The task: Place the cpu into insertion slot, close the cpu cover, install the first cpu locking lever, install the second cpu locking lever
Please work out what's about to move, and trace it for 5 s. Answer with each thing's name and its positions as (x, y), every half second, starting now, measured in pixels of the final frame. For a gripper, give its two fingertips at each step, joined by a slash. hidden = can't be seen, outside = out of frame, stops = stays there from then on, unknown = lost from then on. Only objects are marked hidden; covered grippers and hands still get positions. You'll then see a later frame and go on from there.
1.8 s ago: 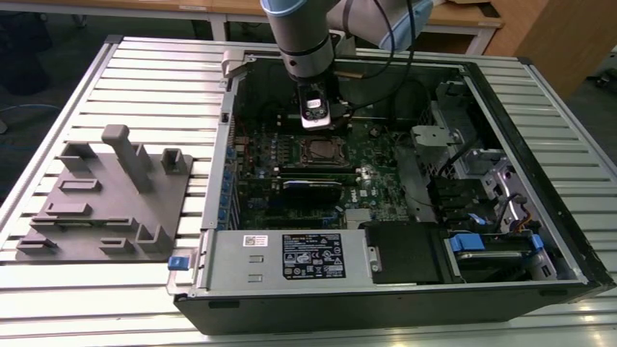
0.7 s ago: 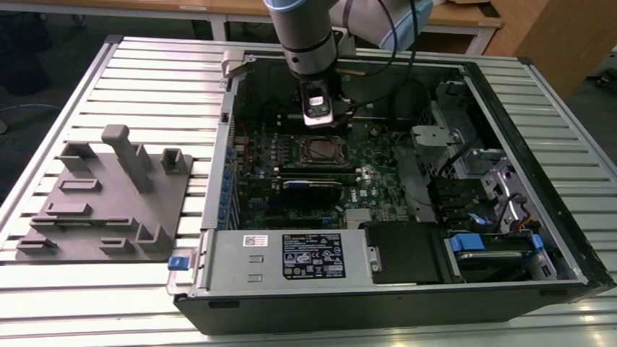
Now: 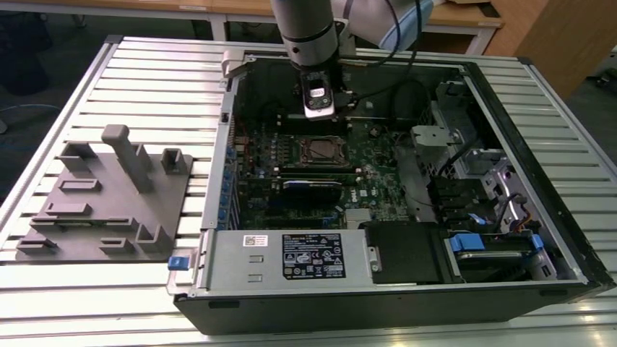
gripper: (333, 127)/(332, 127) (333, 124)/(333, 124) (333, 123)/(333, 123) (330, 125)/(330, 124) (324, 126)/(323, 126) (324, 126)/(323, 126) (323, 126)/(323, 126) (323, 125)/(323, 125) (319, 126)/(318, 126) stops

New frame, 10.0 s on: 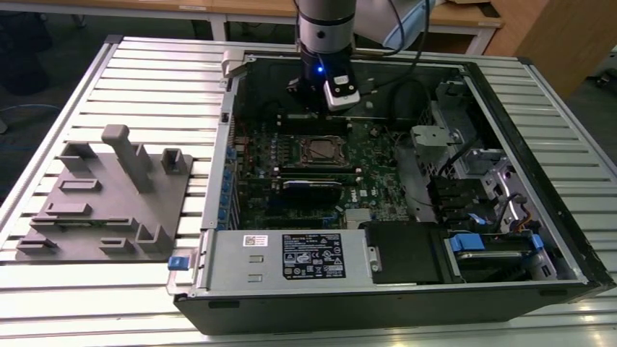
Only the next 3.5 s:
gripper: (323, 128)/(322, 128) (323, 128)/(322, 128) (323, 132)/(323, 132) (324, 141)/(324, 141) stops

